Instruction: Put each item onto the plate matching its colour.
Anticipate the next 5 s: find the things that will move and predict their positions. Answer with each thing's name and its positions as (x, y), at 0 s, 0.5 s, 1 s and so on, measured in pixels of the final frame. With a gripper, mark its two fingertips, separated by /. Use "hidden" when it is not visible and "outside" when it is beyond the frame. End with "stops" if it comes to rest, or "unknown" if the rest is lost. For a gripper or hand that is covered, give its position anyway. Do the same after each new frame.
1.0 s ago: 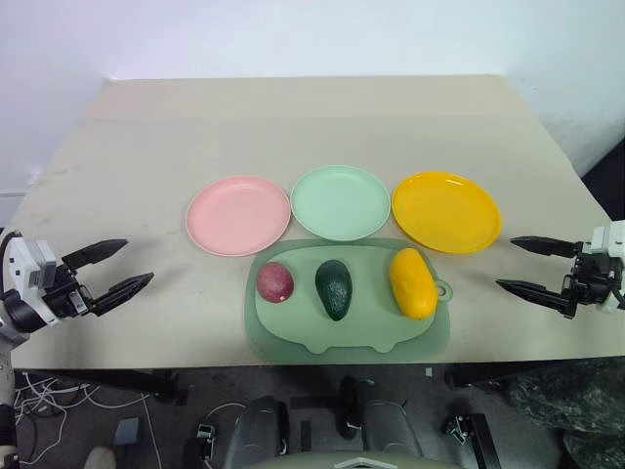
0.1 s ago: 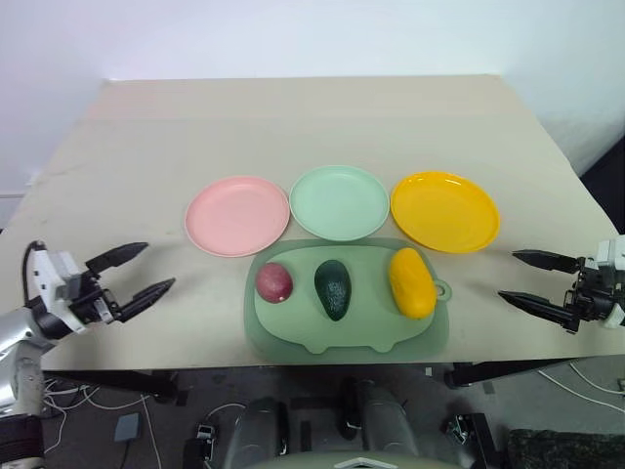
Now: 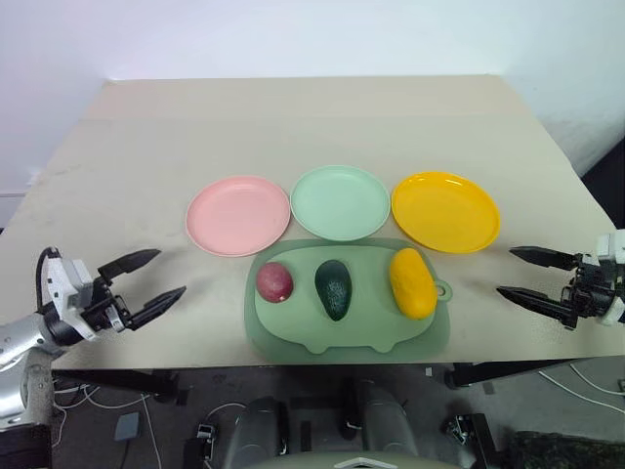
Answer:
yellow mango: (413, 283) (413, 283) (414, 282) (417, 275) (431, 247) (445, 218) (450, 207) stops
dark green avocado: (334, 288) (334, 288) (334, 288) (334, 288) (334, 288) (334, 288) (334, 288) (334, 288) (334, 288) (332, 289) (331, 236)
left gripper: (161, 250)/(186, 287) (188, 249)/(212, 288) (201, 247)/(224, 287) (207, 244)/(230, 283) (209, 243)/(232, 282) (211, 242)/(234, 281) (208, 247)/(230, 288) (203, 252)/(223, 294) (204, 254)/(226, 294) (204, 256)/(227, 296) (211, 263)/(231, 305)
right gripper: (509, 250)/(496, 288) (442, 236)/(424, 265) (419, 253)/(399, 278) (413, 262)/(390, 285) (430, 227)/(402, 248) (446, 193)/(414, 211) (420, 209)/(398, 237) (401, 235)/(389, 267) (350, 252)/(323, 270) (322, 275)/(305, 293) (323, 225)/(311, 239)

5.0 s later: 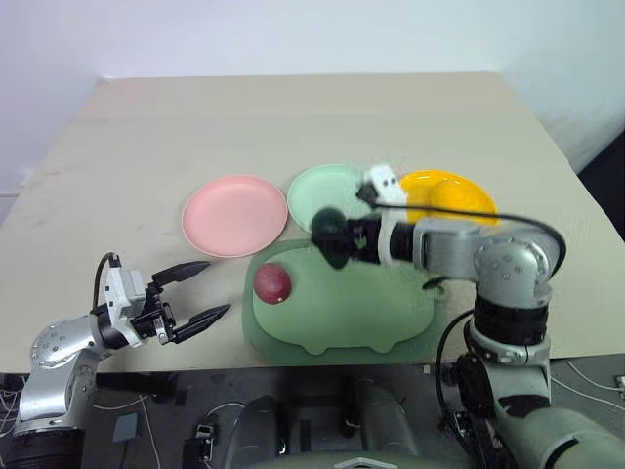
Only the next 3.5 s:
dark green avocado: (331, 236) (338, 196) (340, 203) stops
reddish-purple passion fruit: (274, 282) (274, 282) (274, 282) (277, 283) (279, 283) (280, 283) (260, 248) (239, 213)
left gripper: (211, 263)/(231, 305) (228, 262)/(246, 306) (243, 251)/(256, 298) (262, 257)/(267, 303) (282, 263)/(279, 308) (298, 269)/(290, 312) (271, 233)/(276, 267) (244, 197)/(262, 223)
right gripper: (323, 225)/(311, 239) (330, 188)/(317, 202) (406, 192)/(386, 221) (433, 220)/(413, 254) (461, 248)/(440, 287) (482, 269)/(461, 313) (472, 265)/(451, 308) (461, 261)/(441, 304)

